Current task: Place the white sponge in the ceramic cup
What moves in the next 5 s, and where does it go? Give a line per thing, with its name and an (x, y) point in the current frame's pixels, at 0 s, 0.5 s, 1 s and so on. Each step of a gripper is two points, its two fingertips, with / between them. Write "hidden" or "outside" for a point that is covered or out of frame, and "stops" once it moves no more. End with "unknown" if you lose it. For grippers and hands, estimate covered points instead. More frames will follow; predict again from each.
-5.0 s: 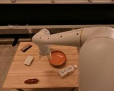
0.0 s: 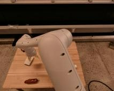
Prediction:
robot's right gripper: (30, 61)/(39, 57) (29, 61)/(39, 57) (29, 62)/(38, 58) (29, 62)/(38, 58) (29, 62)/(37, 58) (31, 61)/(36, 58) (32, 59)/(34, 58) (30, 59)/(34, 56) (24, 58)/(35, 52) (24, 58)/(34, 52) (23, 60)/(33, 54)

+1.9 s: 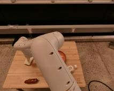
robot's right gripper: (29, 62)/(37, 58) (31, 61)/(36, 59) (32, 60)/(34, 58) (31, 58)/(34, 56) (25, 58)/(34, 53) (24, 58)/(34, 52) (23, 59)/(33, 54) (25, 60)/(32, 56) (28, 58)/(29, 58) (28, 56)/(29, 56) (28, 55)/(28, 54)

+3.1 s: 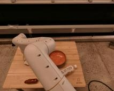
white sponge: (29, 61) (29, 60) (30, 60) (30, 60) (31, 59) (31, 59) (31, 59) (32, 58) (32, 58) (33, 58) (33, 58)
robot's right gripper: (23, 60)/(33, 54) (26, 60)/(31, 56) (28, 58)/(28, 58) (28, 56)/(29, 56) (28, 54)/(28, 54) (25, 54)/(31, 50) (24, 53)/(33, 48) (24, 52)/(34, 48) (24, 53)/(36, 46) (27, 52)/(35, 48) (33, 52)/(35, 52)

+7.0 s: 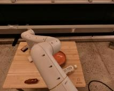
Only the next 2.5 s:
white sponge: (33, 58) hidden hidden (34, 59) (33, 56) (34, 49)
robot's right gripper: (29, 55)/(38, 52) (30, 56)/(38, 53) (34, 56)/(36, 55) (34, 54)/(35, 54) (34, 52)/(34, 52) (35, 45)/(35, 45)

